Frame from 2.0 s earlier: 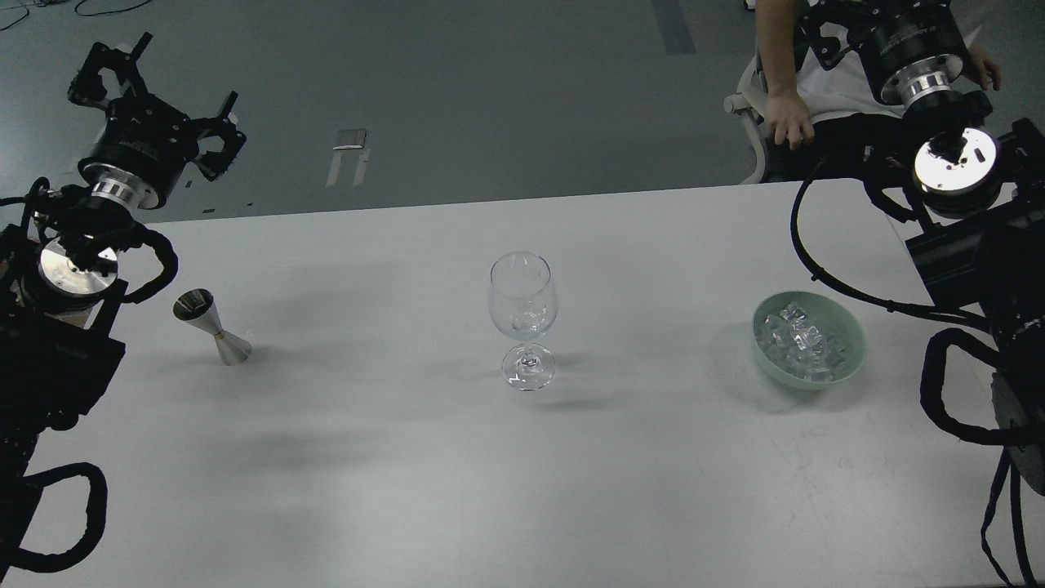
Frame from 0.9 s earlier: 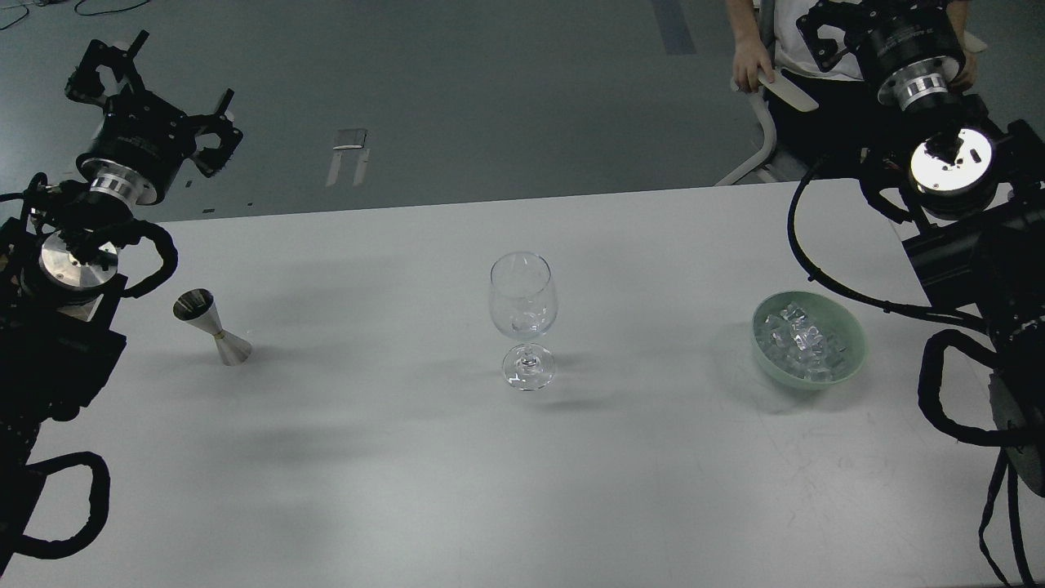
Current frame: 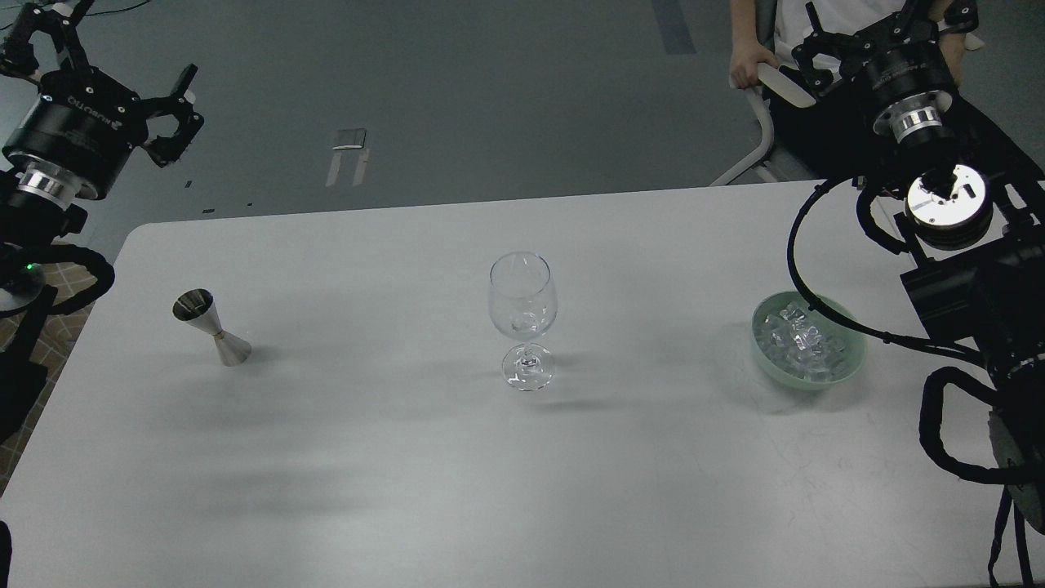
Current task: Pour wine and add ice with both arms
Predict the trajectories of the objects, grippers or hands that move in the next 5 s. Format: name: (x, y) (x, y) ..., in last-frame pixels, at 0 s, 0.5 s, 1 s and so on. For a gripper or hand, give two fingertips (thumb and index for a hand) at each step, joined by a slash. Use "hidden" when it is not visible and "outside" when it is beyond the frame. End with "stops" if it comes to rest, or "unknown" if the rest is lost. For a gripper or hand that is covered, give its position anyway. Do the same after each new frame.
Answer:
robot's left gripper: (91, 1)/(183, 65) (51, 115)/(153, 170) (121, 263)/(205, 302) (114, 316)/(199, 336) (126, 336)/(209, 350) (125, 347)/(208, 358) (136, 325)/(219, 339) (147, 321)/(228, 334) (163, 317)/(242, 326) (165, 317)/(242, 326) (153, 329)/(229, 334)
robot's right gripper: outside/(814, 8) outside/(830, 25) outside/(829, 45) (943, 5)/(852, 53) (939, 7)/(849, 56) (937, 10)/(847, 58) (937, 10)/(847, 58) (936, 16)/(847, 64) stops

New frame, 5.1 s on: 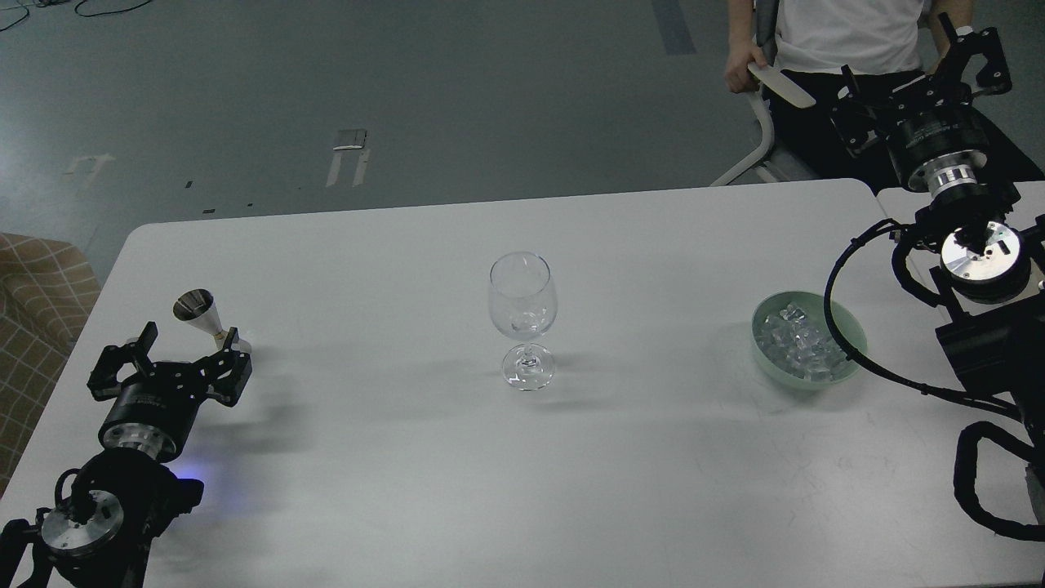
steel jigger: (212, 327) (212, 327) (212, 327) (212, 327) (212, 327) (212, 327) (213, 326) (214, 325) (217, 322) (217, 308) (221, 281)
hand on the left: (764, 67)/(748, 90) (749, 69)/(737, 89) (743, 69)/(733, 85) (742, 68)/(731, 83) (739, 67)/(729, 83) (740, 68)/(731, 85) (743, 70)/(736, 88) (741, 70)/(733, 87) (740, 73)/(733, 91) (741, 82)/(735, 101) outside
hand on the right: (942, 72)/(955, 87) (939, 74)/(953, 89) (934, 76)/(949, 91) (929, 77)/(945, 93) (928, 78)/(944, 94) stops
robot's left gripper: (155, 326)/(229, 330) (164, 322)/(234, 325) (170, 321)/(239, 324) (173, 312)/(239, 316) (185, 307)/(237, 310) (197, 317)/(245, 320) (199, 324)/(241, 327) (201, 314)/(237, 316) (212, 312)/(226, 313) (215, 307)/(228, 308) (215, 270)/(228, 271)

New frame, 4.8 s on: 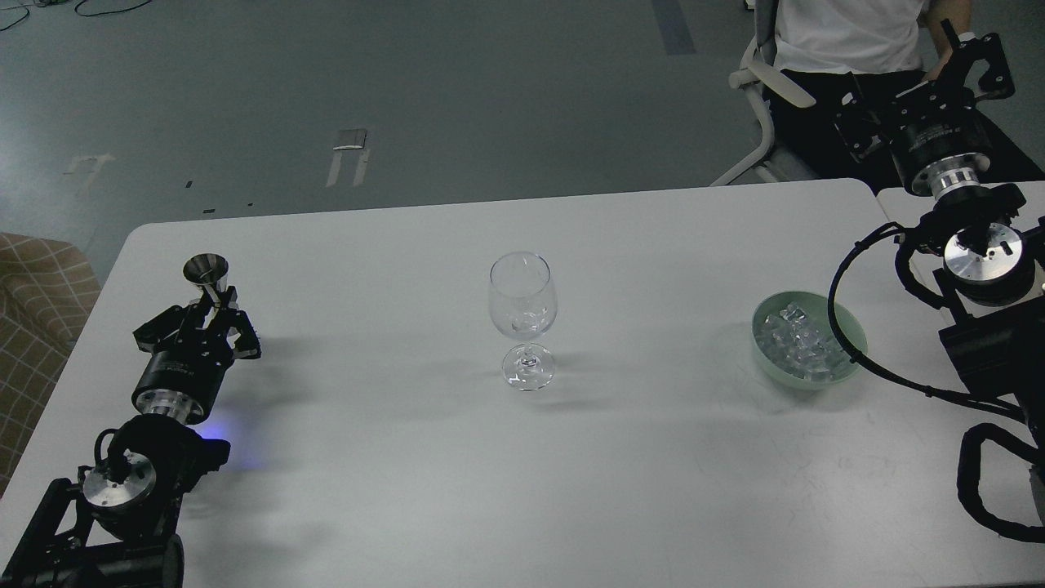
steel jigger: (215, 292) (233, 257) (288, 224) (418, 218) (453, 216) (449, 208) (446, 216) (453, 221) (461, 224) (461, 222) (478, 220)
hand on the right: (926, 80)/(942, 96) (918, 91)/(937, 103) (914, 100)/(933, 110) (914, 104)/(929, 116) (918, 103)/(926, 117) stops
robot's left gripper: (214, 287)/(227, 288) (239, 248)/(252, 252) (278, 215)/(286, 218) (428, 214)/(435, 218) (465, 209)/(472, 214) (456, 208)/(462, 214) (456, 207)/(460, 213) (456, 199)/(460, 205) (466, 210)/(469, 216) (460, 200)/(463, 206) (486, 209)/(488, 214)
robot's right gripper: (940, 30)/(853, 77) (954, 35)/(866, 82) (952, 43)/(864, 89) (958, 56)/(871, 101) stops

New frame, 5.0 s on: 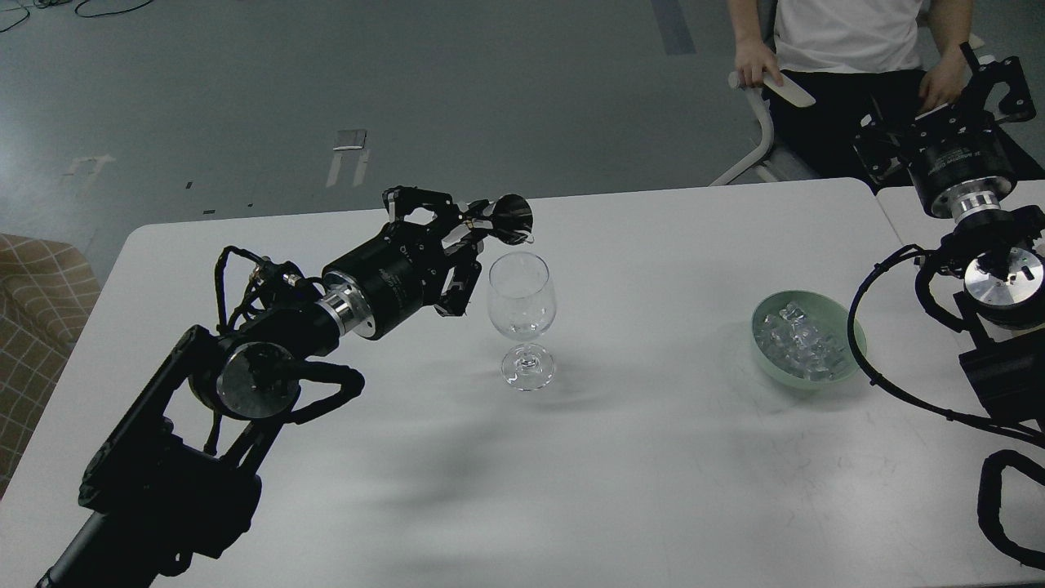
steel jigger: (480, 220) (465, 222) (465, 222) (469, 218) (473, 220) (478, 209) (485, 194) (465, 181) (465, 173) (466, 172) (473, 179)
hand on the left: (781, 78)/(761, 90) (781, 78)/(761, 90) (781, 78)/(761, 90) (781, 78)/(761, 90) (804, 104)/(783, 107) (826, 114)/(812, 129) (835, 128)/(822, 143) (832, 125)/(819, 137) (816, 97)/(805, 109) (807, 80)/(795, 92) (814, 90)/(804, 102)
hand on the right: (919, 96)/(924, 113) (919, 96)/(926, 113) (919, 96)/(924, 113) (918, 98)/(924, 114) (929, 104)/(941, 114) (956, 108)/(968, 117) (978, 108)/(990, 120) (945, 106)/(960, 114) (912, 105)/(932, 114) (900, 87)/(919, 108) (918, 91)/(946, 109)
robot's left gripper: (484, 210)/(486, 215) (470, 214)/(472, 219) (471, 212)/(472, 217) (470, 205)/(471, 210) (474, 206)/(475, 211) (479, 185)/(478, 189) (492, 171)/(491, 176) (472, 165)/(470, 169) (477, 158)/(476, 162) (476, 157)/(474, 159) (491, 166)/(489, 168)

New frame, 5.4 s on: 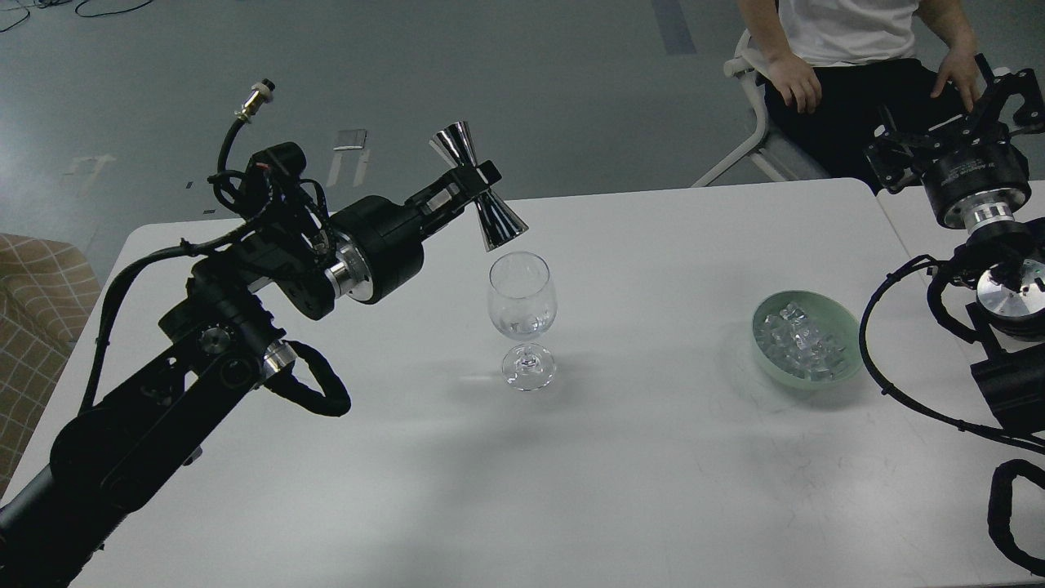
steel jigger: (480, 186) (457, 175) (322, 113) (230, 175) (210, 230) (168, 252) (171, 282) (186, 303) (193, 312) (198, 318) (199, 320)
hand on the left: (820, 98)/(812, 111) (800, 83)/(789, 92) (794, 98)/(771, 108) (793, 96)/(771, 104) stops
robot's left gripper: (490, 173)/(488, 175) (459, 162)/(457, 165) (333, 95)/(335, 100) (224, 189)/(228, 192) (209, 241)/(212, 242) (168, 254)/(172, 254) (163, 288)/(166, 288) (192, 305)/(194, 305) (200, 318)/(205, 318) stops
robot's right gripper: (975, 64)/(886, 109) (983, 63)/(893, 108) (989, 72)/(900, 117) (984, 89)/(897, 134) (975, 115)/(892, 158) (997, 113)/(915, 162) stops

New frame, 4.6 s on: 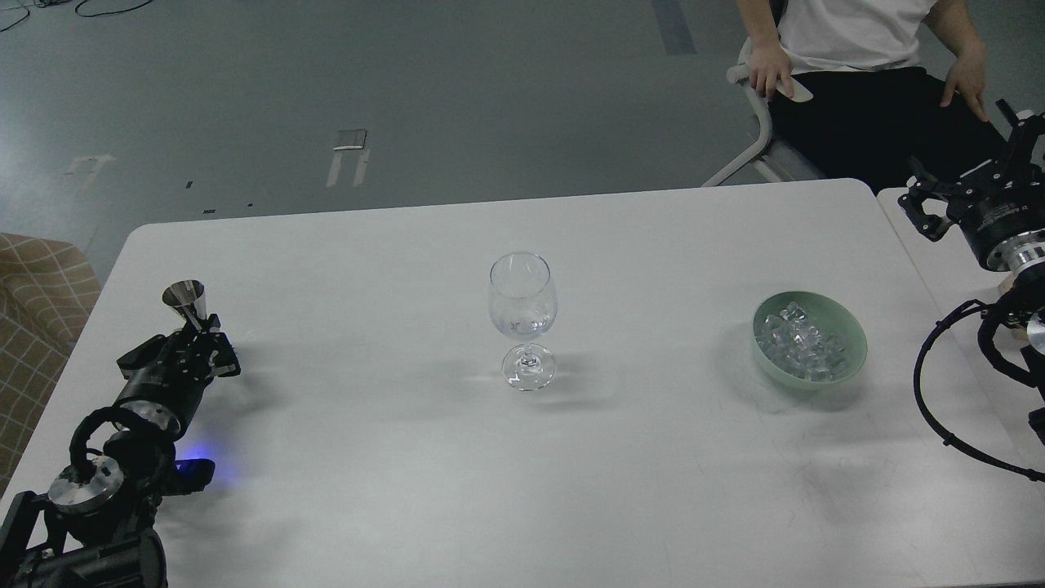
hand on the left: (792, 91)/(769, 98) (792, 91)/(769, 98) (792, 91)/(769, 98) (803, 97)/(782, 105) (813, 100)/(796, 109) (821, 103)/(807, 113) stops
robot's left gripper: (198, 318)/(210, 318) (195, 321)/(213, 320) (189, 325)/(226, 325) (172, 335)/(240, 335) (158, 340)/(231, 343) (86, 350)/(172, 359) (101, 238)/(185, 281) (96, 87)/(182, 165) (80, 48)/(173, 122) (30, 27)/(137, 91) (16, 20)/(126, 86)
robot's right gripper: (997, 110)/(915, 160) (997, 111)/(915, 161) (997, 109)/(915, 159) (995, 106)/(913, 157) (1009, 107)/(926, 159) (1021, 92)/(936, 148) outside/(1023, 101) outside/(984, 83) (995, 18)/(991, 89) (876, 75)/(927, 100) (878, 92)/(946, 91)

